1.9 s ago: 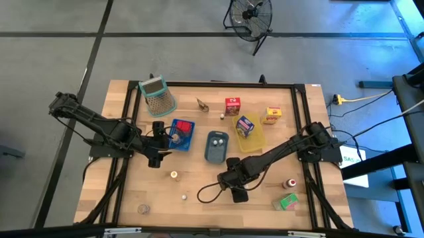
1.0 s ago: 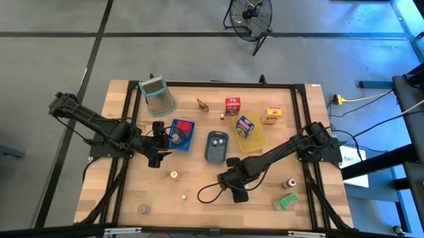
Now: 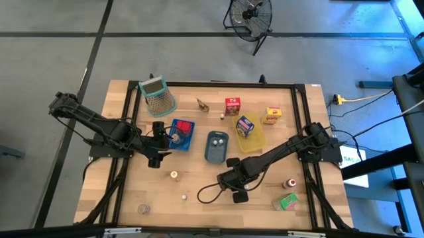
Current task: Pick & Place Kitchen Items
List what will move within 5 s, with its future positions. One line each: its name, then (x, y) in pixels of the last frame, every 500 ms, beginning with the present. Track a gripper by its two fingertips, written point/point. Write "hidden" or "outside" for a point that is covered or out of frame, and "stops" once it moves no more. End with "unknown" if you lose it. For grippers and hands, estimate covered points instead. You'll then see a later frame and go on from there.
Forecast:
robot's right gripper: (232, 186)/(232, 182) (237, 182)/(237, 179) (235, 170)/(235, 166) (220, 155)/(220, 152) (219, 154)/(219, 150) (219, 152)/(220, 148) (220, 154)/(220, 151) (225, 154)/(224, 150) (222, 154)/(221, 150) stops

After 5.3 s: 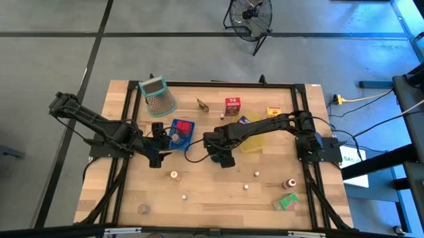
robot's right gripper: (221, 154)/(220, 149) (220, 152)/(219, 148) (218, 152)/(218, 148) (217, 152)/(217, 148) (218, 153)/(217, 146) (217, 154)/(217, 146) (216, 153)/(215, 145) (214, 149)/(213, 141) (213, 139)/(213, 132) (217, 143)/(219, 136) (234, 163)/(236, 155)

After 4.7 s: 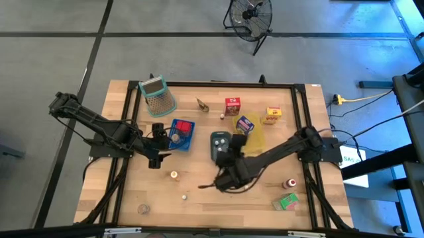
robot's right gripper: (227, 147)/(229, 139) (232, 171)/(234, 162) (242, 183)/(244, 174) (243, 184)/(246, 178) (238, 169)/(239, 162) (261, 127)/(264, 121) (269, 122)/(272, 116) (251, 124)/(254, 117) (246, 129)/(249, 116) (245, 131)/(248, 117) (244, 131)/(249, 112)

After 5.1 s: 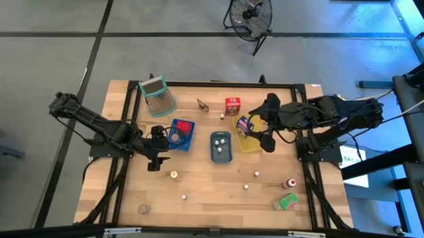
robot's right gripper: (245, 134)/(248, 114) (244, 137)/(246, 118) (253, 128)/(260, 109) (261, 124)/(268, 107) (269, 119)/(273, 102) (282, 114)/(288, 98) (278, 119)/(280, 103) (275, 118)/(277, 103) (272, 118)/(275, 104) stops

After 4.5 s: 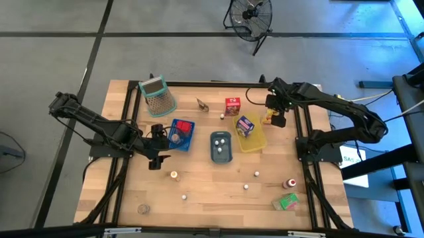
yellow sugar box: (271, 116) (271, 116) (271, 116) (272, 115) (272, 115) (276, 118) (269, 130) (256, 139) (252, 140) (252, 136) (252, 135)
robot's right gripper: (272, 118)/(275, 104) (271, 120)/(274, 107) (270, 119)/(272, 108) (270, 117)/(272, 110) (271, 116)/(272, 112) (276, 117)/(277, 112) (271, 130)/(271, 124) (259, 142)/(258, 136) (253, 142)/(253, 137) (252, 137)/(252, 131) (253, 135)/(253, 129)

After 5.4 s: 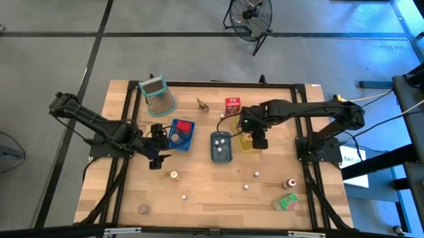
robot's right gripper: (253, 136)/(252, 130) (249, 134)/(248, 129) (249, 134)/(248, 128) (248, 134)/(247, 128) (245, 134)/(244, 125) stops

